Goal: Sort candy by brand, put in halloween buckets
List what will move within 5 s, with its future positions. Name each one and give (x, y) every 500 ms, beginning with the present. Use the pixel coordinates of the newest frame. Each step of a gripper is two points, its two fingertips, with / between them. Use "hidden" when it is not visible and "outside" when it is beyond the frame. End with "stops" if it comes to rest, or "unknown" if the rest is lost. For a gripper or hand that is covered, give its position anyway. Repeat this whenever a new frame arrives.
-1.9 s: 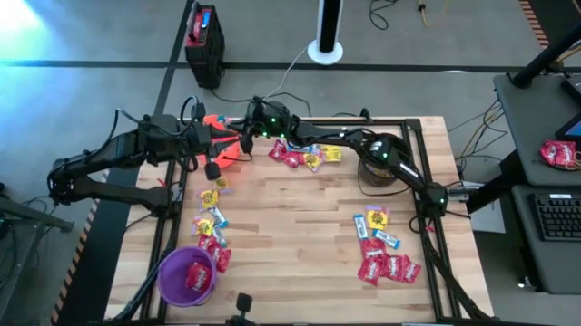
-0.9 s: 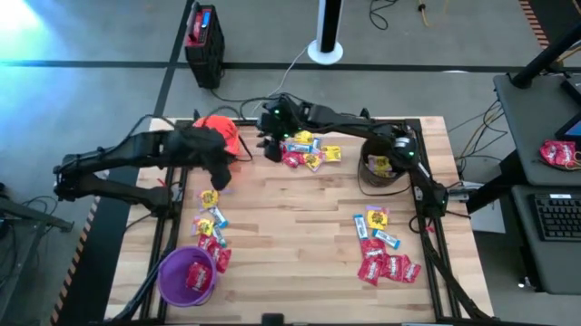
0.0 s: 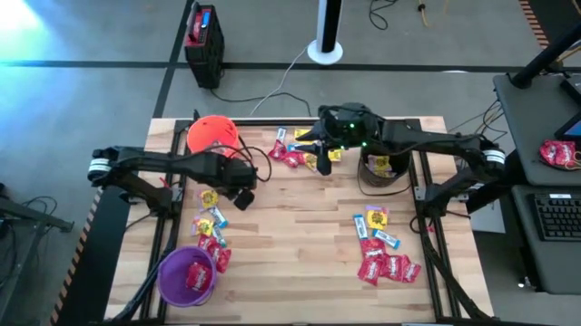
yellow candy packet: (209, 198) hidden hidden hidden hidden hidden hidden (261, 187) (263, 187) (266, 185) (265, 181)
robot's left gripper: (231, 189)/(233, 190) (218, 198)/(220, 199) (208, 196)/(216, 199) (208, 198)/(218, 200) (211, 199)/(217, 201) (222, 201)/(223, 202) (237, 188)/(237, 188) (257, 191)/(257, 191) (262, 190)/(262, 190) (265, 189)/(265, 189) (261, 183)/(261, 183)
robot's right gripper: (296, 147)/(296, 141) (294, 148)/(294, 142) (294, 148)/(294, 142) (294, 148)/(294, 142) (294, 148)/(294, 142) (294, 148)/(295, 142) (296, 152)/(296, 145) (280, 176)/(278, 163) (271, 186)/(268, 175) (272, 183)/(272, 183) (277, 179)/(276, 178)

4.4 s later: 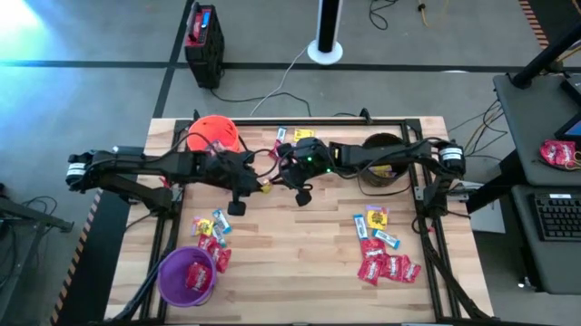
yellow candy packet: (266, 187) (264, 181) (266, 180) (271, 180) hidden hidden hidden (382, 167) stops
robot's left gripper: (265, 189)/(265, 189) (261, 183)/(261, 183) (265, 181)/(265, 181) (268, 181)/(268, 181) (266, 171)/(266, 181) (265, 168)/(266, 179) (266, 167)/(266, 178) (267, 130)/(269, 141) (266, 128)/(267, 140) (270, 167)/(269, 178) (268, 185)/(267, 197)
robot's right gripper: (271, 183)/(271, 182) (276, 179)/(276, 179) (276, 181)/(274, 175) (275, 179)/(275, 178) (289, 163)/(289, 163) (359, 148)/(359, 148) (376, 152)/(376, 151) (386, 152)/(386, 152) (391, 149)/(391, 149) (389, 154)/(393, 152) (378, 154)/(388, 148)

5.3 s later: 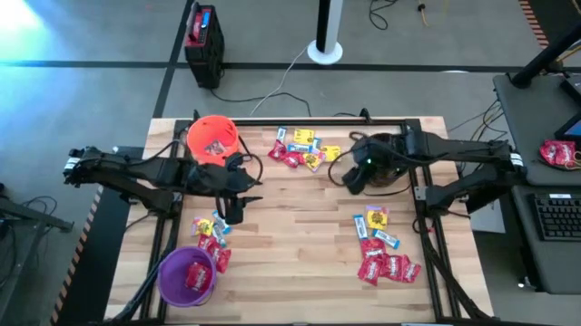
red Skittles packet: (373, 248) hidden hidden hidden hidden (322, 230) (293, 223) (277, 226) (274, 225) (261, 227) (216, 254)
robot's left gripper: (262, 185)/(262, 197) (258, 196)/(256, 209) (254, 192)/(253, 204) (254, 192)/(252, 204) (255, 193)/(253, 205) (265, 204)/(263, 216) (272, 212)/(268, 224) (278, 216)/(275, 228) (276, 222)/(276, 224) (265, 221)/(265, 221) (217, 239)/(217, 239)
robot's right gripper: (348, 180)/(355, 173) (347, 237)/(352, 229) (368, 253)/(369, 242) (374, 255)/(377, 246) (375, 251)/(375, 250) (322, 230)/(322, 230) (292, 222)/(292, 222) (276, 228)/(276, 228) (274, 222)/(273, 221) (283, 216)/(281, 205) (291, 206)/(290, 195)

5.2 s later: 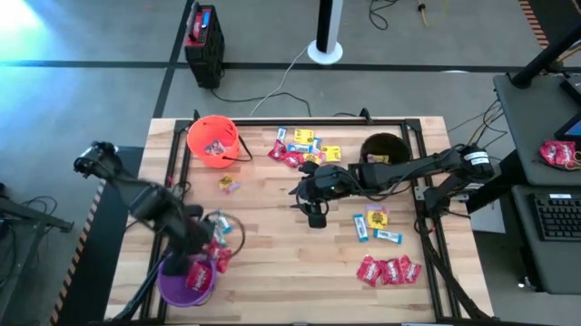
red Skittles packet: (198, 265) (197, 279) stops
blue candy bar: (361, 227) (361, 227) (361, 227) (361, 227) (361, 227) (361, 227) (361, 228) (354, 226) (329, 213) (306, 201) (291, 191)
robot's left gripper: (195, 254)/(195, 254) (186, 264)/(186, 268) (198, 251)/(198, 257) (235, 228)/(233, 233) (247, 208)/(246, 214) (248, 194)/(248, 200) (248, 193)/(249, 199) (248, 193)/(249, 199) (251, 199)/(251, 205) (257, 203)/(257, 212) (269, 192)/(271, 208)
robot's right gripper: (291, 206)/(290, 195) (291, 206)/(290, 195) (292, 205)/(292, 195) (344, 218)/(350, 212) (362, 227)/(370, 220) (356, 229)/(365, 221) (353, 229)/(360, 224) (355, 226)/(356, 225) (331, 214)/(331, 214) (307, 199)/(307, 199) (293, 190)/(293, 190)

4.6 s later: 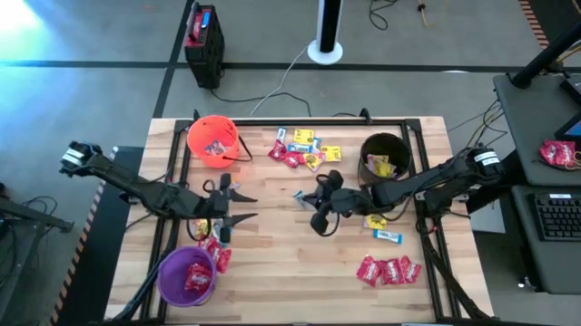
blue candy bar: (301, 199) (290, 191) (288, 189) (286, 187) (273, 177) hidden hidden hidden (221, 146) stops
robot's left gripper: (258, 202)/(258, 213) (272, 192)/(274, 208) (290, 186)/(293, 201) (293, 188)/(293, 189) (285, 182)/(285, 183) (217, 137)/(217, 137) (204, 128)/(207, 131) (199, 125)/(208, 133) (218, 128)/(227, 138) (228, 140)/(235, 152) (228, 140)/(235, 152)
robot's right gripper: (303, 198)/(303, 198) (292, 189)/(292, 189) (291, 188)/(291, 188) (291, 187)/(291, 187) (297, 179)/(302, 170) (300, 176)/(306, 166) (300, 176)/(306, 166) (300, 176)/(306, 166) (313, 198)/(318, 190) (364, 220)/(373, 215) (367, 222)/(373, 217)

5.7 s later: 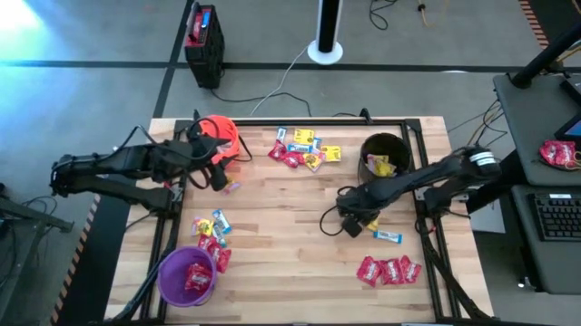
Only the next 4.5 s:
yellow candy packet: (372, 220) hidden hidden hidden (375, 163) stops
blue candy bar: (388, 236) (388, 236) (388, 236) (388, 236) (388, 236) (388, 236) (388, 236) (387, 238) (385, 239) (345, 232)
robot's left gripper: (231, 141)/(238, 154) (234, 143)/(241, 155) (236, 144)/(242, 156) (241, 155)/(245, 168) (240, 193)/(242, 207) (244, 199)/(245, 213) (245, 192)/(246, 206) (246, 189)/(248, 203) (246, 189)/(248, 203) (251, 191)/(252, 205)
robot's right gripper: (362, 220)/(362, 220) (350, 162)/(350, 162) (374, 148)/(378, 147) (347, 155)/(355, 150) (310, 185)/(314, 178) (374, 223)/(378, 216) (388, 244)/(390, 232) (383, 243)/(386, 235) (381, 240)/(382, 236) (343, 235)/(343, 233)

